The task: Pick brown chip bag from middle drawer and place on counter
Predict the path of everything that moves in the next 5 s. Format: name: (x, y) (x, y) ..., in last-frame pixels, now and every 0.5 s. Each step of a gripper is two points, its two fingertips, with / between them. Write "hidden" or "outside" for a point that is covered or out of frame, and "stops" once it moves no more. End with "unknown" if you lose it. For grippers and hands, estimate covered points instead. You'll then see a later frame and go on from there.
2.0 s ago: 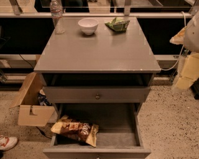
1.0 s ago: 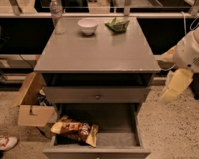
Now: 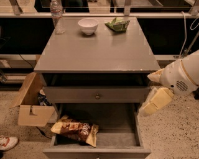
robot gripper with yellow padded fingers: (148, 76)/(141, 114) (144, 81)/(139, 120) (141, 88)/(136, 124) (139, 93)/(134, 129) (134, 98)/(130, 132) (127, 104)/(121, 136) (117, 109)/(110, 138) (111, 112)/(101, 139) (107, 115)/(96, 140) (101, 117)/(90, 140) (92, 119)/(82, 138)

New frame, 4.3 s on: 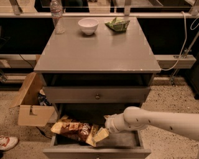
brown chip bag: (76, 130) (76, 131) (76, 131) (75, 131) (74, 132) (77, 136) (78, 135) (80, 127) (85, 114) (89, 103) (97, 83)
robot gripper with yellow padded fingers: (104, 116)/(93, 141) (95, 118)/(85, 139) (86, 120)/(77, 137) (80, 122)/(73, 134) (77, 125)/(73, 135) (82, 129)/(79, 141) (85, 128)/(81, 141) (87, 120)/(83, 134) (92, 107)/(88, 121) (97, 96)/(92, 110) (105, 77)/(100, 91)

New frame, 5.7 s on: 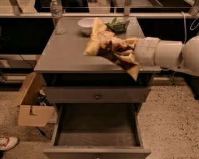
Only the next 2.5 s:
brown chip bag: (112, 48) (112, 41) (110, 39) (107, 41) (105, 42) (105, 42)
robot gripper with yellow padded fingers: (122, 41)/(115, 54) (120, 34)/(113, 45) (117, 32)/(110, 43) (113, 34)/(106, 45) (113, 30)/(102, 53) (120, 24)/(104, 52)

